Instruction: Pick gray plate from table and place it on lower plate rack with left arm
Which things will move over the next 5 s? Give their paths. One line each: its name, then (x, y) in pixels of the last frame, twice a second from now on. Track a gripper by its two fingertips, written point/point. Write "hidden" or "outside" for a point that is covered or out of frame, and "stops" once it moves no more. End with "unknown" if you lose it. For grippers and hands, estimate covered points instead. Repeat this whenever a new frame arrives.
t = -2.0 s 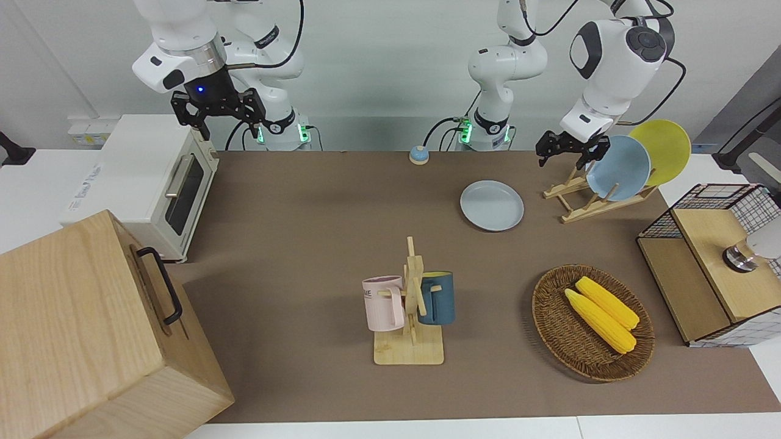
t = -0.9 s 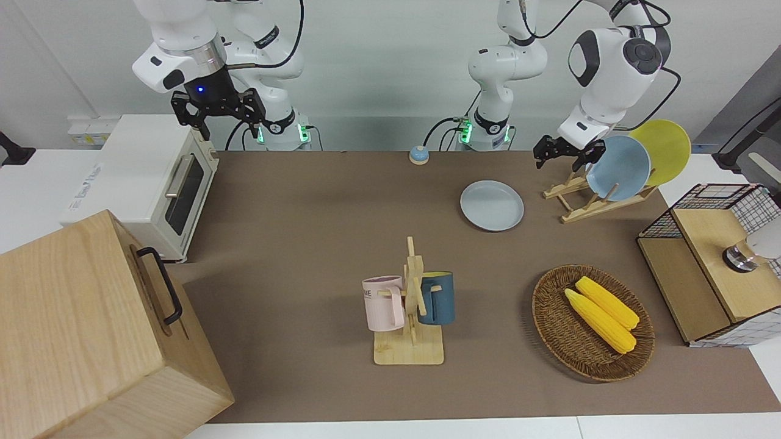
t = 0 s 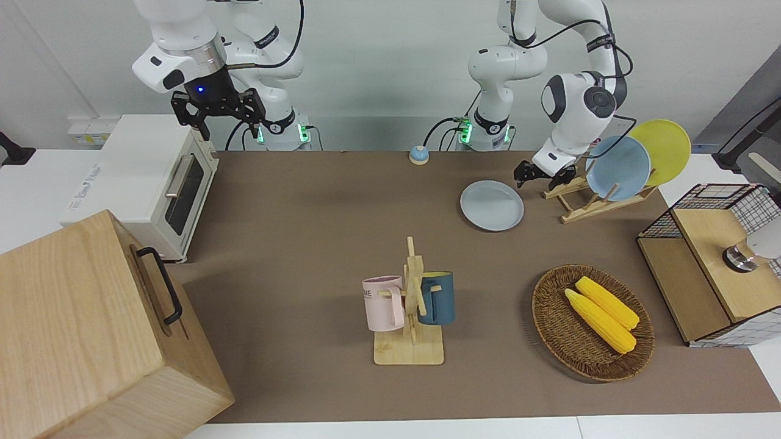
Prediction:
gray plate: (492, 205) (492, 205) (492, 205) (490, 204) (488, 203) (486, 202) (486, 202) (487, 201) (491, 198) (497, 193) (507, 184)
robot's left gripper: (520, 185)/(549, 187) (510, 194)/(538, 196) (507, 199)/(535, 201) (507, 201)/(532, 203) (512, 204)/(516, 205) (511, 204)/(514, 205) (512, 203)/(515, 204) (516, 200)/(517, 200) (521, 195)/(522, 195) (527, 188)/(528, 188) (538, 178)/(539, 178)

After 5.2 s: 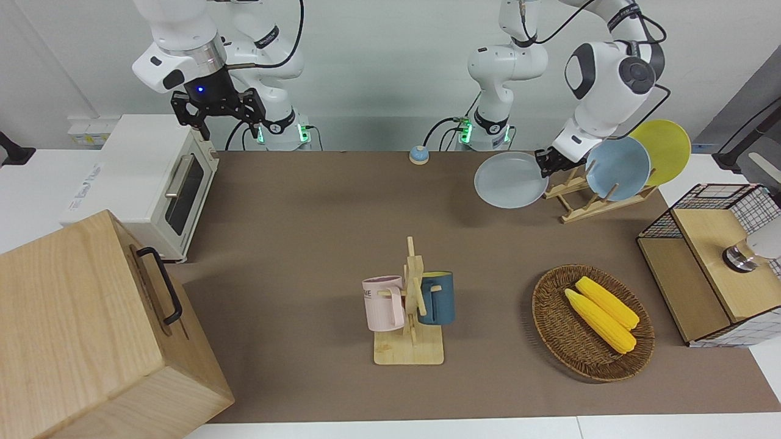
gray plate: (511, 179) (538, 168) (559, 161) (574, 159) (588, 156) (594, 161) (599, 167) (595, 171) (587, 177) (583, 180) (580, 182)
robot's left gripper: (545, 173)/(546, 173) (571, 159)/(572, 159) (593, 149)/(594, 149) (608, 137)/(610, 136) (617, 133)/(618, 132) (620, 133)/(622, 133) (622, 137)/(623, 137) (614, 141)/(615, 140) (608, 146)/(609, 145) (600, 151)/(601, 150) (597, 154)/(598, 153)

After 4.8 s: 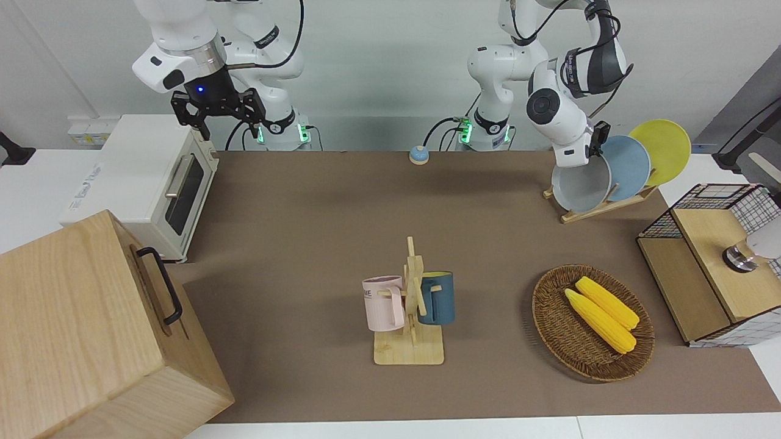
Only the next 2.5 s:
robot's left gripper: (598, 152)/(599, 151) (597, 154)/(598, 153) (591, 160)/(600, 151) (582, 168)/(606, 143) (581, 173)/(607, 150) (563, 172)/(597, 157)

